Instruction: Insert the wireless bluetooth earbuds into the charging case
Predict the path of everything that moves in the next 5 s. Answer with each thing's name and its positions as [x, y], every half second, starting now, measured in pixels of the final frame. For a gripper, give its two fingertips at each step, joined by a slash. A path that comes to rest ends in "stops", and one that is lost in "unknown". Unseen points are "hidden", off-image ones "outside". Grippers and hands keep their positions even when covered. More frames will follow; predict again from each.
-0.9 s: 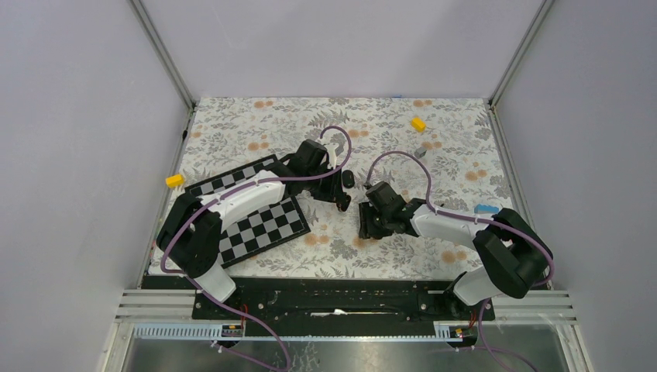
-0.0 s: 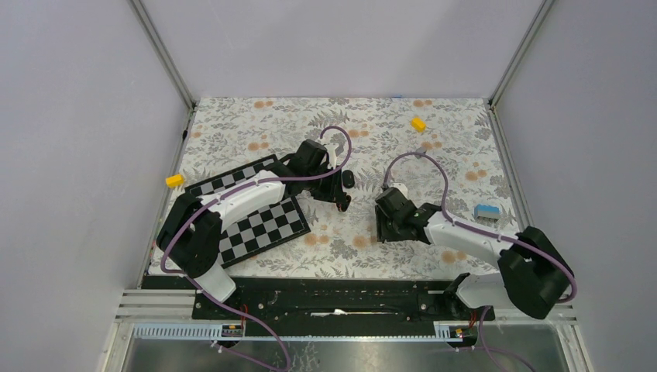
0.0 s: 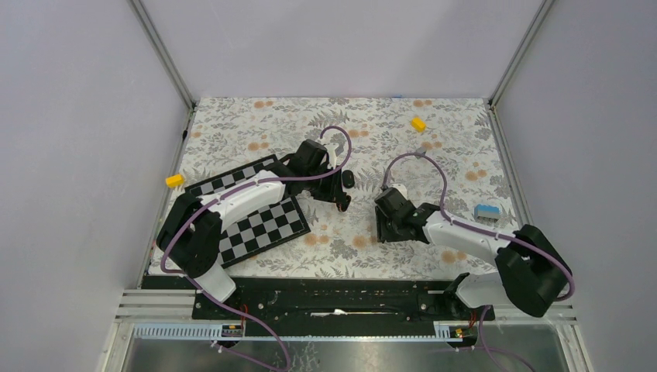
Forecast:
black charging case: [343, 202] [346, 203] [349, 203] [353, 204] [356, 204] [359, 205] [362, 205] [364, 204] [363, 201] [363, 198] [362, 195]
robot's left gripper: [341, 200]/[345, 201] [340, 200]/[345, 201] [340, 201]/[345, 201] [341, 201]/[345, 202] [346, 200]/[350, 200] [353, 207]/[357, 206] [358, 202]/[361, 199] [361, 197]/[364, 194] [361, 195]/[363, 192] stops
robot's right gripper: [379, 236]/[390, 236] [377, 234]/[384, 233] [375, 234]/[382, 233] [374, 235]/[378, 234] [372, 224]/[375, 223] [371, 198]/[374, 197] [364, 183]/[366, 182] [363, 190]/[365, 189] stops

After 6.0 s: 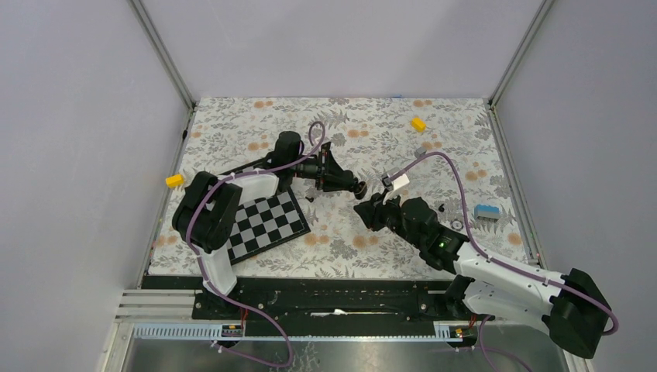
black charging case: [360, 190] [339, 195] [331, 191] [305, 184] [283, 181] [281, 184] [281, 184] [281, 184] [297, 196] [308, 202] [309, 201]
robot's left gripper: [354, 185]/[355, 182] [335, 193]/[337, 192] [326, 189]/[328, 191] [302, 179]/[305, 179] [276, 183]/[279, 182] [277, 182]/[280, 181] [277, 182]/[280, 181] [277, 182]/[280, 181] [284, 186]/[287, 185] [303, 200]/[306, 199] [306, 198]/[309, 197]
robot's right gripper: [355, 206]/[359, 204] [376, 207]/[392, 203] [371, 219]/[386, 217] [339, 207]/[344, 206] [311, 200]/[320, 198] [310, 203]/[319, 200] [310, 197]/[317, 195] [311, 196]/[312, 196] [344, 225]/[345, 225] [349, 236]/[358, 231] [360, 237]/[372, 232]

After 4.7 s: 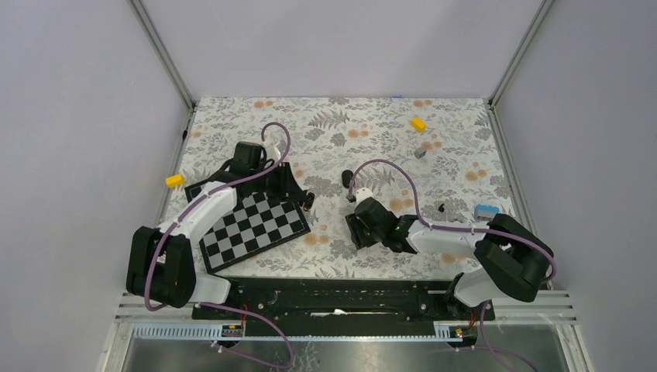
robot's right gripper: [353, 238]/[363, 233] [364, 236]/[376, 231] [363, 230]/[375, 228] [358, 232]/[367, 230] [359, 233]/[366, 231] [362, 228]/[363, 228] [378, 219]/[385, 217] [379, 217]/[388, 215] [388, 226]/[397, 225] [385, 221]/[389, 221] [382, 220]/[389, 219]

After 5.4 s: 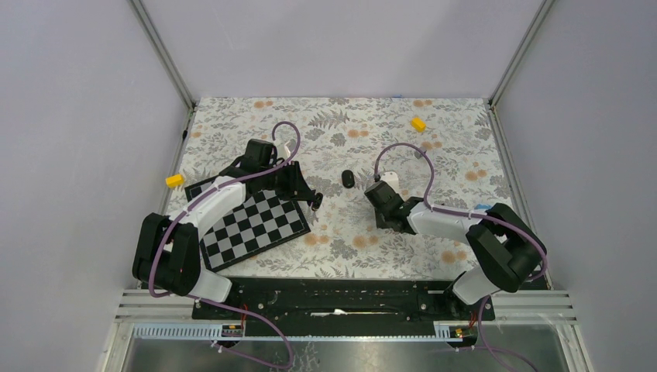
black charging case: [316, 201] [317, 202] [329, 209] [347, 208] [353, 212] [353, 214] [355, 215] [359, 203] stops
robot's left gripper: [312, 198]/[315, 197] [312, 198]/[315, 198] [328, 206]/[332, 206] [345, 204]/[348, 203] [350, 206]/[352, 204] [350, 207]/[352, 204] [353, 207]/[354, 204] [357, 201]/[359, 197] [360, 191]/[360, 187] stops
robot's right gripper: [382, 219]/[387, 218] [382, 218]/[385, 217] [376, 206]/[379, 206] [360, 197]/[363, 196] [350, 198]/[352, 196] [347, 207]/[349, 204] [350, 203]/[352, 201] [353, 200]/[355, 197] [359, 196]/[361, 193] [360, 189]/[362, 186] [356, 185]/[358, 183]

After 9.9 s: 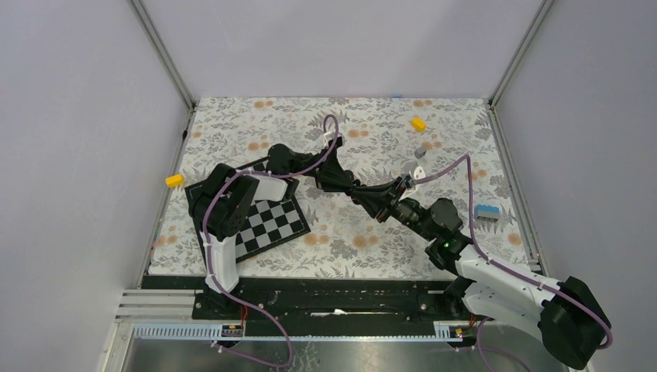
robot's right gripper: [353, 191]/[355, 189] [352, 192]/[354, 189] [349, 190]/[351, 188] [349, 190]/[351, 188] [350, 191]/[352, 188] [347, 190]/[350, 187] [344, 192]/[351, 184] [343, 193]/[356, 178] [348, 186]/[363, 171] [355, 175]/[375, 163] [348, 178]/[367, 167]

